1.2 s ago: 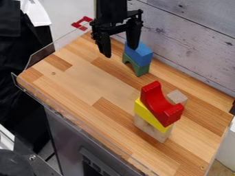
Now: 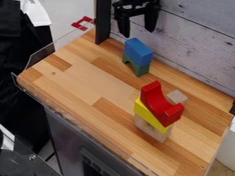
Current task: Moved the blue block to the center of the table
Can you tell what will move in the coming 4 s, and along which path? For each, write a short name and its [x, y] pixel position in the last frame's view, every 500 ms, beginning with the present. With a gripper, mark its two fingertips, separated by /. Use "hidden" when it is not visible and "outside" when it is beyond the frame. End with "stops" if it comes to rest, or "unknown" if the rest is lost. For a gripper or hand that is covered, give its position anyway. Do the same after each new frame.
blue rectangular block: [138, 52] [138, 52] [135, 50] [126, 46] [117, 41] [106, 47] [97, 80] [101, 85] [102, 86]
black robot gripper: [127, 37]/[151, 32] [128, 46]/[152, 41] [126, 51]/[148, 46] [119, 51]/[139, 45] [112, 52]/[129, 43] [102, 61]/[117, 51] [94, 94]/[108, 83] [96, 98]/[113, 87] [96, 98]/[116, 86]

